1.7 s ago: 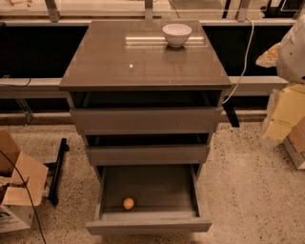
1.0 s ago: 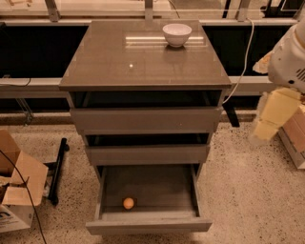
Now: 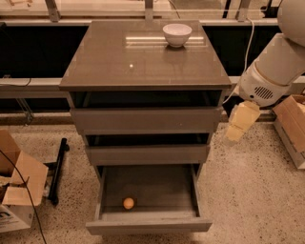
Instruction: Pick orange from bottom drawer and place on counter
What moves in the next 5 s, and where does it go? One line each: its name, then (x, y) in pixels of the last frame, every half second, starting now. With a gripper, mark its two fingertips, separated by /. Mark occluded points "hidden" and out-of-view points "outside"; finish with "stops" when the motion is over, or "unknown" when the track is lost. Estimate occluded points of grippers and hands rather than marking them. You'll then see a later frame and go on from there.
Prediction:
robot gripper with yellow fingers: (229, 143)/(235, 91) (217, 145)/(234, 101) (205, 148)/(228, 109) (193, 151)/(220, 117) (185, 155)/(212, 125) (174, 160)/(201, 135) (163, 166)/(190, 144) (157, 169)/(183, 150) (150, 169)/(175, 157) (148, 171)/(173, 161) (144, 173)/(170, 167)

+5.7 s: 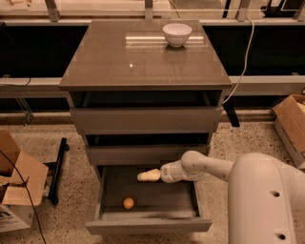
robot gripper with yellow fingers: (139, 177)/(164, 175) (137, 178)/(162, 177) (131, 177)/(156, 179) (130, 174)/(155, 179) (124, 173)/(149, 180) (117, 174)/(142, 182) (115, 176)/(141, 185) (114, 179)/(143, 186) (115, 184)/(145, 193) (115, 192)/(145, 201) (113, 194)/(143, 204)

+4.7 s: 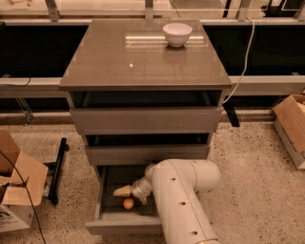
orange: (128, 203) (128, 203) (124, 204) (122, 202) (126, 195) (127, 191) (125, 195) (135, 207) (138, 211) (140, 206) (143, 200)
robot gripper with yellow fingers: (114, 194)/(144, 203) (114, 196)/(141, 205) (116, 200)/(133, 206) (117, 200)/(128, 204) (121, 193)/(132, 197) (122, 189)/(131, 194) (121, 194)/(127, 197) (130, 205)/(135, 208) (133, 209)/(138, 212) (134, 206)/(139, 206) (137, 199)/(142, 201)

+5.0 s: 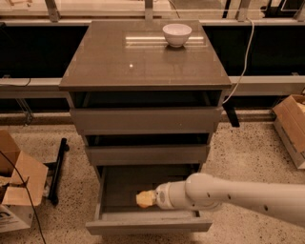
orange: (143, 200) (146, 191) (150, 186) (162, 164) (174, 141) (173, 120) (172, 99) (172, 75) (168, 57) (170, 50) (170, 49)
robot gripper with yellow fingers: (137, 199)/(142, 201) (140, 191)/(145, 191) (143, 188)/(148, 184) (155, 167)/(161, 162) (167, 143)/(173, 139) (165, 122)/(172, 118) (163, 102)/(170, 97) (163, 77)/(171, 72) (161, 60)/(168, 54) (163, 53)/(170, 48) (163, 51)/(170, 46)

